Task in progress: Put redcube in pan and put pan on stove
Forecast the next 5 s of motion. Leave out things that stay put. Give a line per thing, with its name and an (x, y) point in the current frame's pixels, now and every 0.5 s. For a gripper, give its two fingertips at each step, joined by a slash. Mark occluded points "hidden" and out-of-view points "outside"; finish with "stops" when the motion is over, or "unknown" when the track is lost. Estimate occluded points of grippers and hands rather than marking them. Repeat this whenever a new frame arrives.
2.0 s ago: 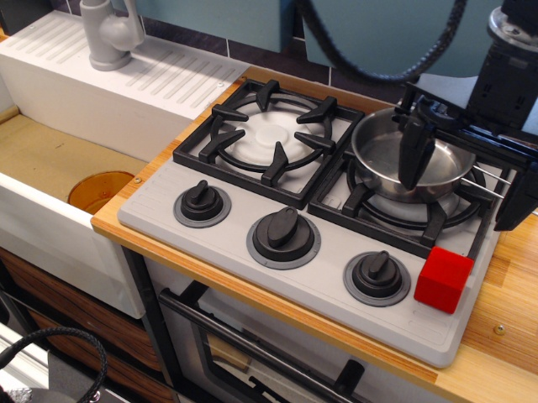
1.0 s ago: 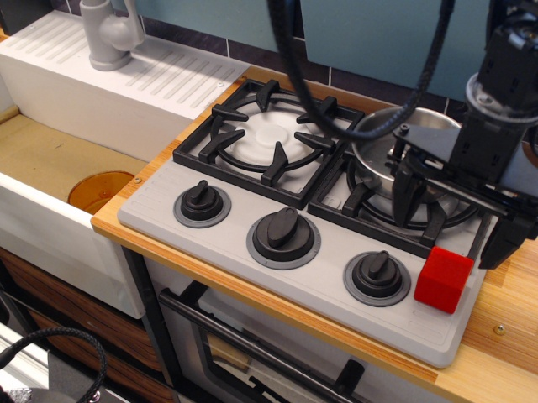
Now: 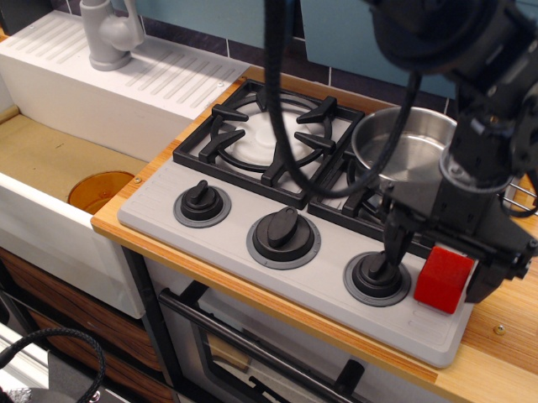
red cube: (443, 280) (440, 278) (435, 275) (455, 223) (442, 141) (434, 133) (428, 161) (419, 161) (411, 161) stops
black robot gripper: (392, 264)/(472, 301) (394, 279)/(464, 311) (396, 288)/(452, 316) (412, 238)/(472, 269) (403, 152)/(459, 181) (399, 145)/(448, 170) (394, 145)/(455, 177) (392, 133)/(455, 171) (389, 122)/(455, 165) (352, 105)/(410, 145) (324, 90)/(375, 127)

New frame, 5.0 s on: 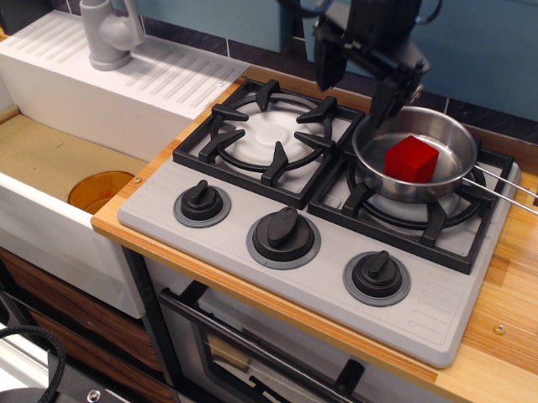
red cube: (411, 161) (415, 163) (421, 166) (417, 175) (411, 189) (406, 186) (391, 148) (350, 119) (312, 93) (286, 87) (262, 94)
steel pan with wire handle: (415, 155) (416, 156) (416, 157) (416, 166) (417, 180) (410, 179) (393, 141) (355, 112) (319, 86) (293, 79) (268, 84)
black robot gripper: (324, 90)/(375, 127) (323, 119)/(374, 152) (328, 153)/(379, 181) (341, 157)/(373, 176) (351, 162)/(363, 170) (347, 147)/(359, 155) (333, 110)/(345, 118) (300, 80)/(312, 87) (266, 60)/(277, 66) (245, 55)/(256, 61) (223, 60)/(235, 68)

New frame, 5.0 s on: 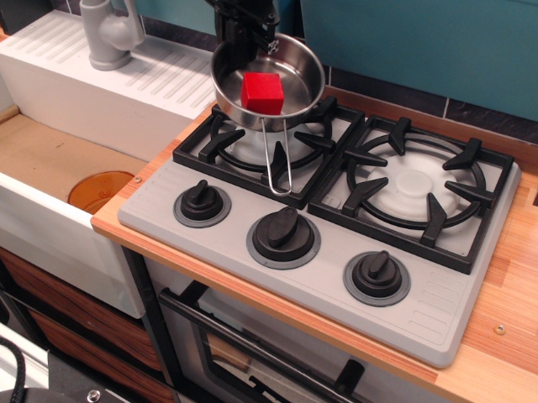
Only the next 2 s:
red cube: (262, 94) (257, 119) (254, 126) stops
steel pan with wire handle: (268, 84) (260, 109) (256, 118) stops
black robot gripper: (223, 60)/(235, 68) (216, 91)/(228, 99) (205, 97)/(231, 118) (201, 75)/(236, 103) (210, 50)/(250, 80)

